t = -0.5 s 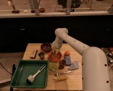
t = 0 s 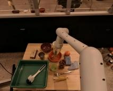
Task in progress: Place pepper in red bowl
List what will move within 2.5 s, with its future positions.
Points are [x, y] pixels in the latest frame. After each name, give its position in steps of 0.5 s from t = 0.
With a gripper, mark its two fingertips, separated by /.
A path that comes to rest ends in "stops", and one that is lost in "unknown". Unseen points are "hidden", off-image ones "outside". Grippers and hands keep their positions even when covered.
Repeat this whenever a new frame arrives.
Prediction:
green pepper: [55, 53] [55, 53] [55, 54] [55, 54] [54, 56] [55, 57]
robot's right gripper: [56, 54]/[55, 54] [56, 55]/[55, 54] [57, 56]/[54, 54] [59, 57]/[51, 52] [59, 57]/[50, 51] [59, 56]/[50, 50]

